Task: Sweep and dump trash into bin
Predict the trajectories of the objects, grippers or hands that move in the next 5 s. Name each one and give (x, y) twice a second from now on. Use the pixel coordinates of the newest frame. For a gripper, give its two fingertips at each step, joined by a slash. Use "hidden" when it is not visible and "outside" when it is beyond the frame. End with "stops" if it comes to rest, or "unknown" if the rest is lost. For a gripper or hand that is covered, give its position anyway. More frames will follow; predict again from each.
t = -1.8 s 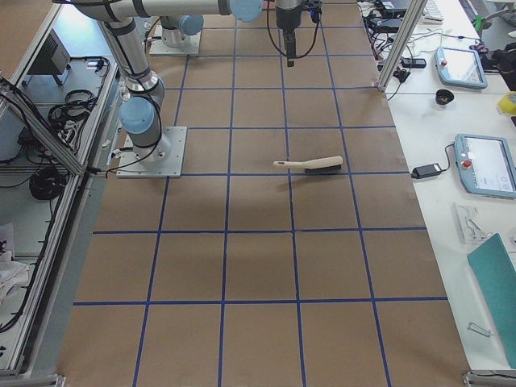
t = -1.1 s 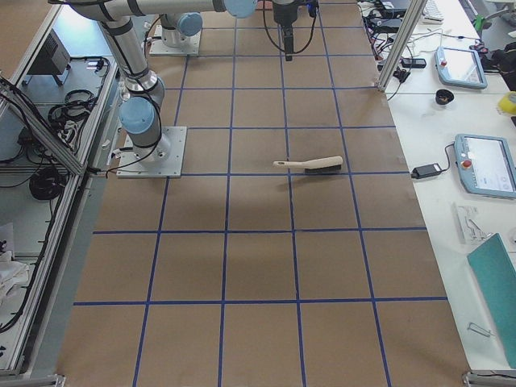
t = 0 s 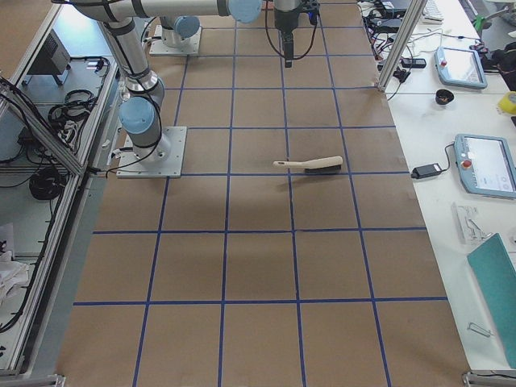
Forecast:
beige dustpan: hidden hidden hidden hidden hidden hidden (308, 9) (311, 21) (311, 29) (309, 36) (307, 42)
robot's left gripper: outside outside outside outside outside outside outside (304, 1)/(310, 2) (311, 10)/(317, 11) (306, 18)/(311, 19) (302, 19)/(308, 19)
robot's right gripper: (286, 52)/(288, 68) (287, 54)/(289, 70) (288, 54)/(290, 70) (285, 58)/(287, 74) (284, 59)/(286, 75) (283, 58)/(285, 74) (279, 58)/(281, 75) (278, 63)/(280, 79) (277, 62)/(280, 77) (275, 58)/(278, 73) (278, 64)/(281, 79)

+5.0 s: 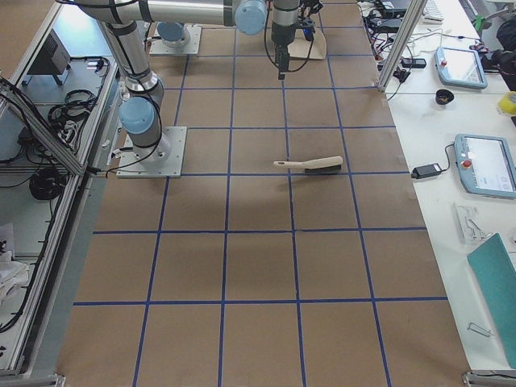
robot's left gripper: (303, 18)/(308, 19) (304, 18)/(309, 19) (301, 19)/(307, 20) (298, 15)/(313, 17) (301, 5)/(318, 6) outside outside outside outside outside outside

